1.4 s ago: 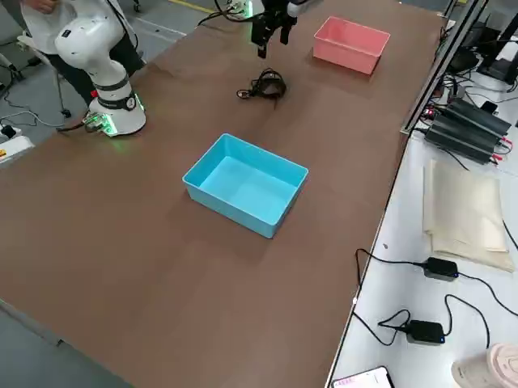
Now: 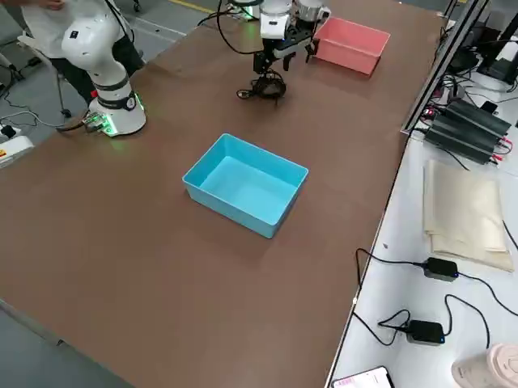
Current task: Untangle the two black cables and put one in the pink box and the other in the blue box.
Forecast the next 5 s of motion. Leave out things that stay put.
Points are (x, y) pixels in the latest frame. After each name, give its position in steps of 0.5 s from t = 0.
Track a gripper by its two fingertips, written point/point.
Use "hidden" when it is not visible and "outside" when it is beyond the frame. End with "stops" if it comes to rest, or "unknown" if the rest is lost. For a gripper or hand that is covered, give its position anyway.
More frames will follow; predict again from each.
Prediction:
short folded black cable: (257, 94) (257, 94) (257, 94) (257, 94) (262, 90) (273, 80) (283, 70) (284, 64) (284, 59) stops
coiled black cable: (270, 85) (270, 85) (270, 85) (270, 85) (274, 81) (286, 70) (297, 59) (298, 54) (300, 49) stops
left gripper: (261, 78)/(286, 70) (259, 86)/(282, 80) (258, 89)/(281, 84) (258, 91)/(281, 86) (258, 90)/(282, 86) (260, 84)/(285, 80) (262, 78)/(287, 74) (260, 73)/(285, 71) (258, 68)/(283, 68) (258, 63)/(283, 65) (260, 59)/(282, 62)
right gripper: (307, 62)/(290, 53) (299, 80)/(282, 72) (292, 88)/(279, 81) (285, 93)/(278, 89) (286, 90)/(282, 88) (298, 77)/(294, 76) (309, 65)/(306, 63) (311, 61)/(307, 59) (312, 57)/(309, 55) stops

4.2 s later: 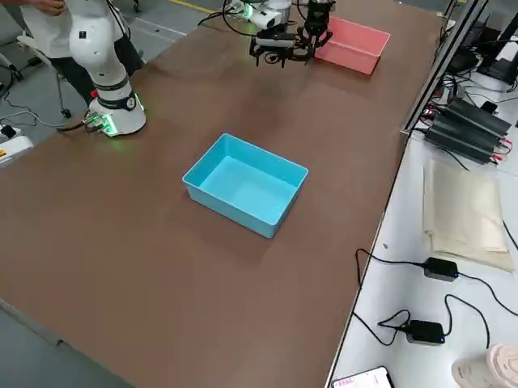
short folded black cable: (284, 57) (284, 55) (283, 55) (283, 55) (283, 52) (283, 48) (282, 43) (274, 33) (250, 55) (243, 97) (242, 132)
coiled black cable: (300, 47) (300, 47) (300, 47) (300, 48) (299, 48) (299, 48) (299, 49) (303, 54) (328, 30) (345, 20) (355, 22)
left gripper: (257, 65)/(282, 67) (259, 61)/(283, 63) (262, 60)/(280, 62) (267, 62)/(276, 63) (270, 59)/(274, 60) (271, 54)/(275, 55) (271, 49)/(275, 50) (272, 46)/(275, 46) (253, 74)/(256, 74) (252, 117)/(256, 117) (256, 153)/(260, 152)
right gripper: (312, 55)/(309, 53) (312, 55)/(309, 53) (313, 55)/(309, 53) (313, 55)/(310, 53) (314, 55)/(310, 53) (314, 55)/(311, 53) (315, 56)/(312, 55) (318, 62)/(315, 61) (344, 37)/(340, 35) (359, 26)/(355, 24) (367, 24)/(361, 22)

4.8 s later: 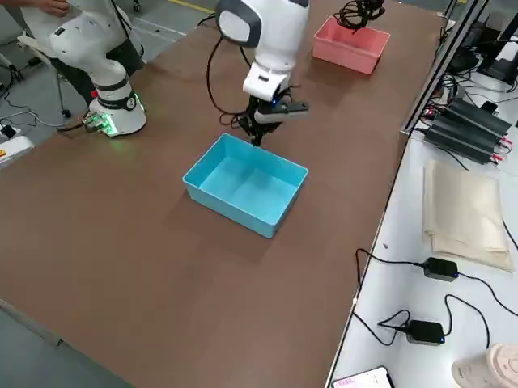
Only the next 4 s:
short folded black cable: (241, 124) (244, 142) (247, 160) (252, 183) stops
coiled black cable: (353, 15) (357, 31) (361, 47) stops
left gripper: (254, 145)/(258, 145) (258, 164)/(262, 162) (262, 182)/(266, 180) (254, 183)/(273, 181) (257, 180)/(287, 171) (255, 127)/(281, 115) (253, 82)/(275, 68) (248, 70)/(270, 55) (245, 61)/(266, 45)
right gripper: (366, 21)/(362, 19) (369, 29)/(359, 25) (373, 37)/(357, 32) (373, 8)/(358, 1) outside outside outside outside outside

